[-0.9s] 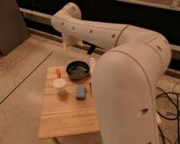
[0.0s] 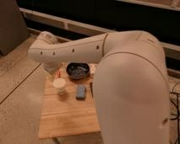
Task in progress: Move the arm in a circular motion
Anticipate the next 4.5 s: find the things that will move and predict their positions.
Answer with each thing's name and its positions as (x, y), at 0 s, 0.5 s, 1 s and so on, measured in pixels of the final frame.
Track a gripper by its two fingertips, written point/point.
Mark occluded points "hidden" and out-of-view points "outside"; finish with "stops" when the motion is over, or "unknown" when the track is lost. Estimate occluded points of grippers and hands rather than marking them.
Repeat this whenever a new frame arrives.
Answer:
robot's right gripper: (51, 81)/(62, 68) (59, 83)/(70, 70) (76, 65)/(90, 56) (73, 53)/(88, 46) (58, 59)/(72, 51) (47, 78)/(60, 66) (54, 85)/(66, 72) (72, 69)/(86, 59) (77, 54)/(92, 48) (67, 53)/(82, 46)

